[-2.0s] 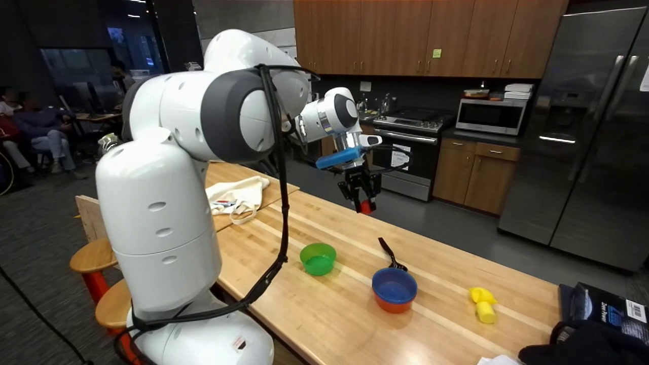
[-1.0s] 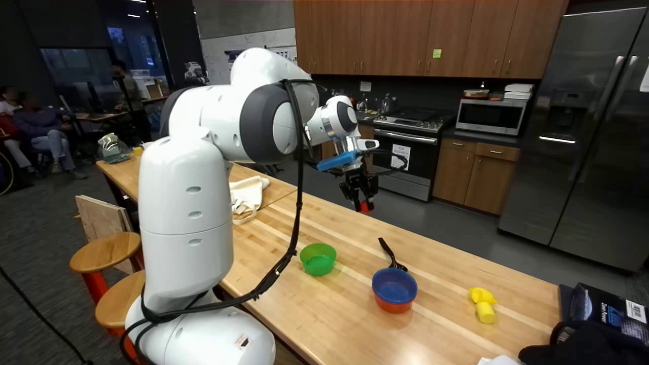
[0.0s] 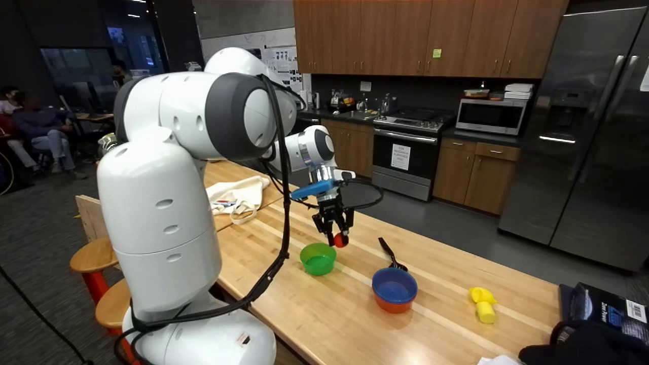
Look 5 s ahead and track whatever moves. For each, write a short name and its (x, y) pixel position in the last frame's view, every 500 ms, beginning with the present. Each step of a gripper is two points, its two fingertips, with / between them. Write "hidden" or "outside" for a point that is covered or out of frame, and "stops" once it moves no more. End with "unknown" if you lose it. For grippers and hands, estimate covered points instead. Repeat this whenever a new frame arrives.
red toy strawberry: (340, 240) (320, 249) (311, 247) (302, 241) (301, 241) (300, 240) (300, 240) (322, 232) (352, 221) (360, 219) (365, 220)
gripper: (344, 246)/(332, 248) (326, 254)/(314, 256) (317, 250)/(306, 254) (309, 244)/(297, 248) (307, 244)/(296, 248) (307, 244)/(296, 248) (306, 241)/(295, 245) (319, 246)/(307, 249) (360, 229)/(347, 231) (367, 219)/(355, 219) (369, 224)/(357, 225)

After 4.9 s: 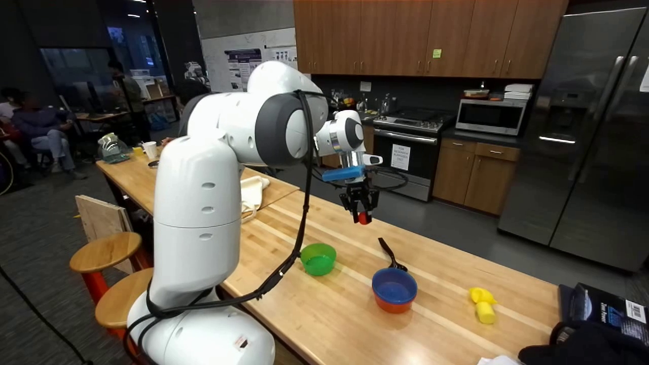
red toy strawberry: (364, 218) (367, 226) (374, 239) (364, 250) (345, 256) (340, 256) (335, 256) (331, 254) (327, 253) (324, 251) (322, 250)
gripper: (369, 223)/(358, 223) (372, 230)/(360, 230) (382, 243)/(371, 242) (370, 257)/(358, 257) (347, 261)/(336, 262) (343, 262)/(331, 264) (342, 260)/(330, 262) (333, 256)/(322, 259) (332, 256)/(321, 259) stops

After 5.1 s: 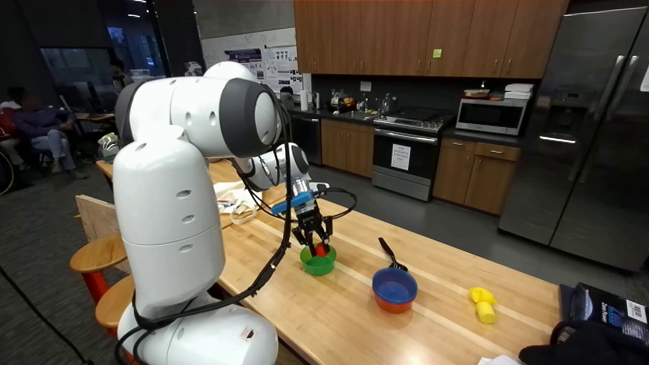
red toy strawberry: (321, 249) (322, 250) (324, 255) (323, 260) (319, 255) (318, 251) (319, 251) (320, 252) (325, 260) (339, 269) (354, 251)
gripper: (328, 253)/(317, 256) (329, 254)/(317, 257) (331, 259)/(319, 262) (330, 264)/(318, 267) (326, 258)/(314, 261) (326, 254)/(315, 257) (326, 253)/(315, 256) (327, 256)/(315, 259) (330, 262)/(318, 264) (346, 277)/(333, 276) (359, 259)/(348, 257)

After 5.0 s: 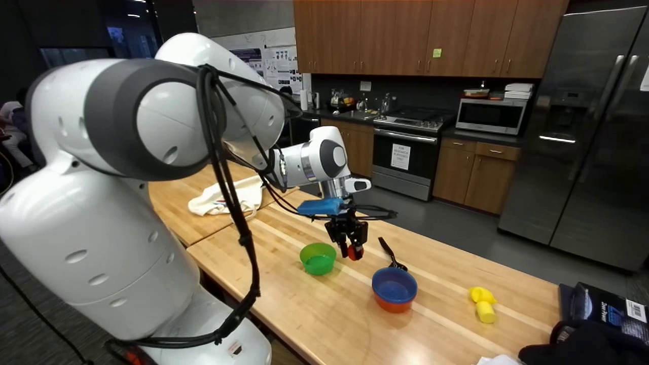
red toy strawberry: (354, 251) (342, 250) (329, 248) (322, 249) (317, 252) stops
gripper: (359, 259)/(348, 257) (357, 252)/(347, 251) (336, 252)/(326, 252) (327, 255)/(316, 256) (320, 259)/(309, 260) (319, 260)/(308, 261) (318, 260)/(307, 261) (319, 260)/(307, 260) (319, 259)/(307, 260) (322, 257)/(304, 258) (324, 254)/(302, 256)

